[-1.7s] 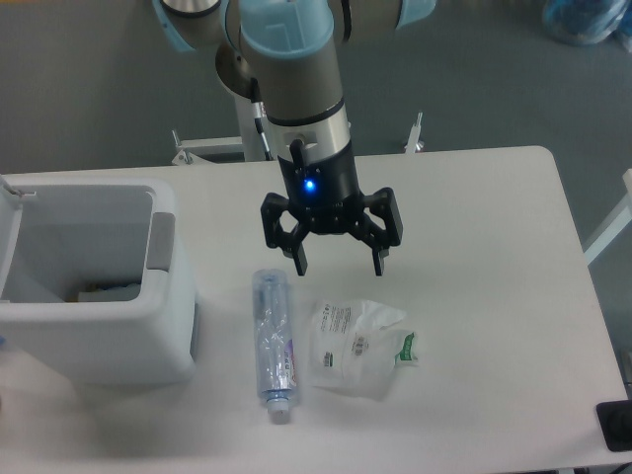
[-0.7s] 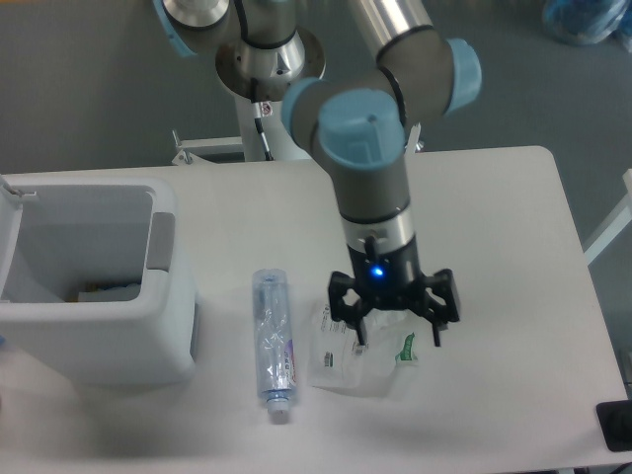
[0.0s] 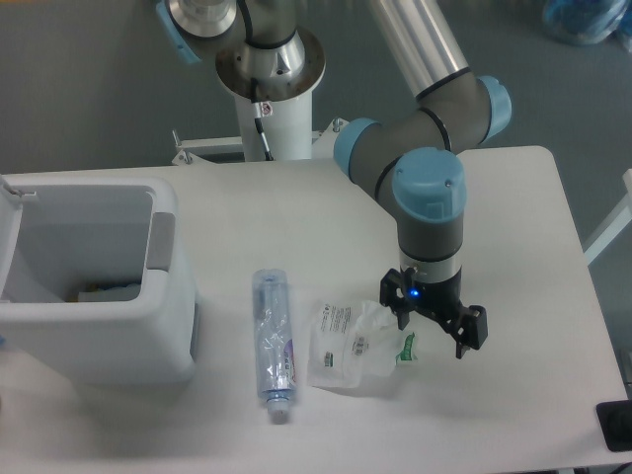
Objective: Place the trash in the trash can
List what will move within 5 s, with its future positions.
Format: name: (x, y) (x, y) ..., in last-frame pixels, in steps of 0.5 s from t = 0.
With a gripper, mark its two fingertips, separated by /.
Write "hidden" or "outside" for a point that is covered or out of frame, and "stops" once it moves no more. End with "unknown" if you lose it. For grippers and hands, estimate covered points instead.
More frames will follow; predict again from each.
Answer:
white plastic wrapper with green stripe: (358, 348) (358, 348) (358, 348) (358, 348) (379, 352) (396, 333) (336, 258) (199, 196) (101, 193) (73, 219) (61, 240)
gripper: (470, 346)/(417, 321) (456, 347)/(409, 318) (436, 346)/(392, 317) (421, 343)/(391, 323) (407, 329)/(407, 329) (441, 285)/(441, 285) (379, 219)/(379, 219) (246, 162)/(246, 162) (140, 175)/(140, 175) (124, 207)/(124, 207) (92, 229)/(92, 229)

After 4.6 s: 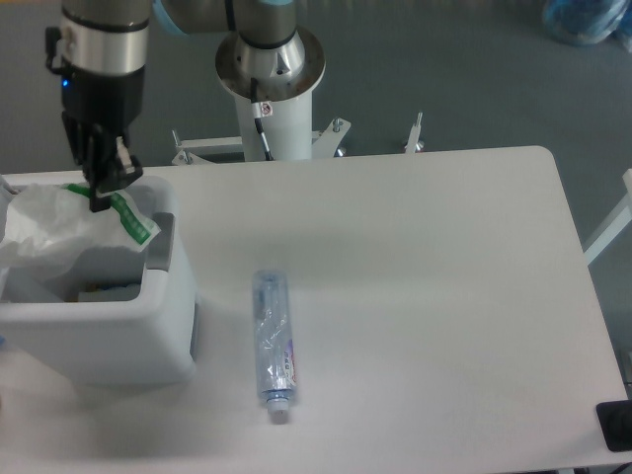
white plastic wrapper with green stripe: (69, 226) (70, 249) (99, 281) (102, 286) stops
gripper: (114, 214)/(114, 214) (96, 236)/(86, 223) (87, 229)/(63, 198) (154, 206)/(98, 171) (306, 267)/(229, 251) (351, 355)/(284, 349) (359, 395)/(299, 392) (345, 414)/(288, 410) (335, 420)/(279, 419) (319, 415)/(272, 413) (312, 413)/(280, 413)

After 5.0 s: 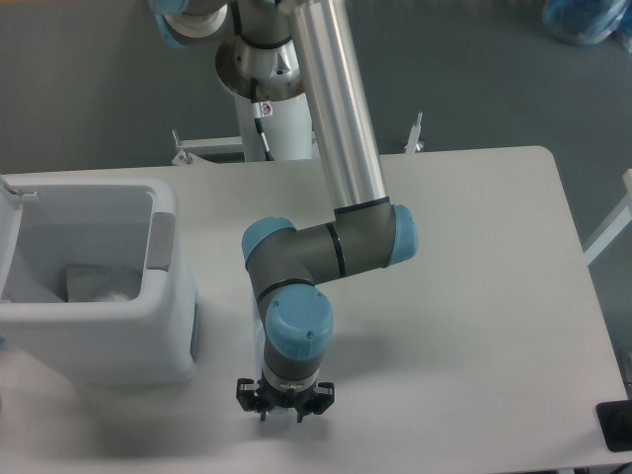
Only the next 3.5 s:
clear plastic bottle: (274, 341) (274, 341) (297, 341) (262, 312) (207, 274) (121, 247) (42, 259) (90, 268)
gripper: (312, 413)/(280, 413) (301, 411)/(284, 411) (331, 417)/(311, 417) (379, 415)/(357, 416) (287, 356)/(259, 356) (131, 297)/(100, 294) (41, 312)/(15, 306) (64, 315)/outside

